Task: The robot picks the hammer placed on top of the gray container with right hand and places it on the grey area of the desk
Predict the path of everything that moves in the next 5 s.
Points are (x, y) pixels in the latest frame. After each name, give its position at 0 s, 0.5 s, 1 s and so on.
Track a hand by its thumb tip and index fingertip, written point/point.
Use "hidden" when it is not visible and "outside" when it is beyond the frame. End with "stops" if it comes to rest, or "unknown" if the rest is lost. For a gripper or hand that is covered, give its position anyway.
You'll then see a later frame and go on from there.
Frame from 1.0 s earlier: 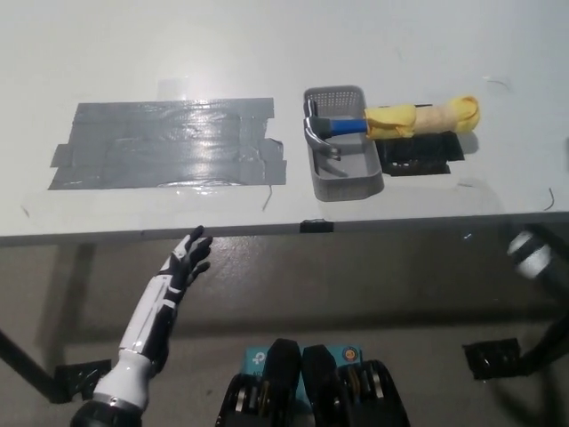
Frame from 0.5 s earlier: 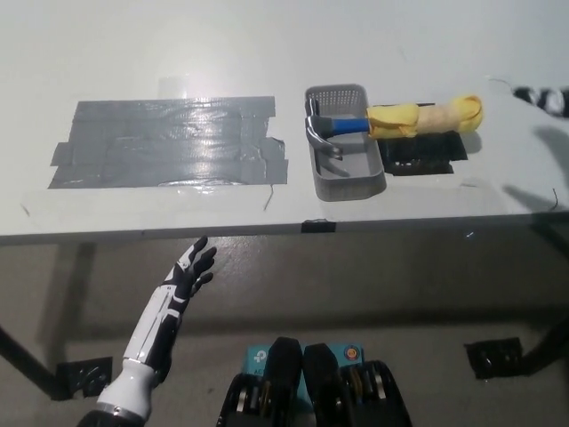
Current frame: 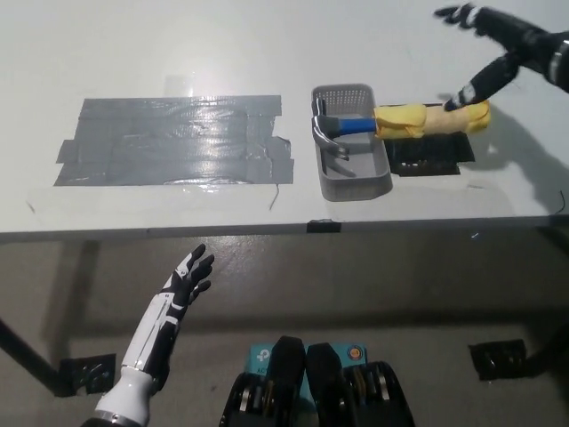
hammer with yellow-wrapped handle: (400, 123) (400, 123) (400, 123) (400, 123) (400, 123) (400, 123) (400, 123) (400, 115) (400, 71) (356, 28) (230, 83)
right robot hand: (445, 108)/(435, 13) (417, 126)/(389, 55) (426, 141)/(394, 84) (428, 151)/(398, 93) (411, 163)/(383, 101) (404, 166)/(381, 104) (403, 160)/(389, 101) (400, 149)/(395, 94) (402, 102)/(396, 48) (361, 61)/(353, 10) (244, 115)/(227, 62)

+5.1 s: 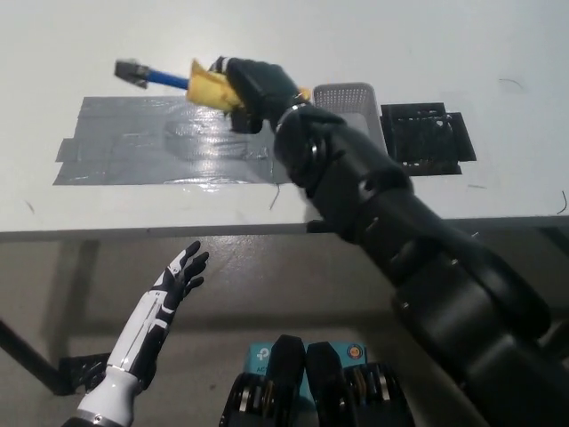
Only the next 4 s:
hammer with yellow-wrapped handle: (213, 91) (196, 109) (211, 144) (236, 153) stops
left robot hand: (167, 269)/(197, 242) (172, 270)/(202, 244) (178, 268)/(209, 242) (185, 264)/(217, 239) (187, 264)/(219, 240) (184, 253)/(216, 229) (183, 255)/(214, 233) (173, 248)/(204, 225) (163, 262)/(192, 237)
right robot hand: (229, 123)/(211, 69) (213, 141)/(200, 89) (227, 174)/(205, 123) (236, 192)/(214, 119) (202, 125)/(206, 46) (229, 8)/(254, 3) (336, 110)/(369, 3) (379, 240)/(428, 131) (395, 298)/(451, 197)

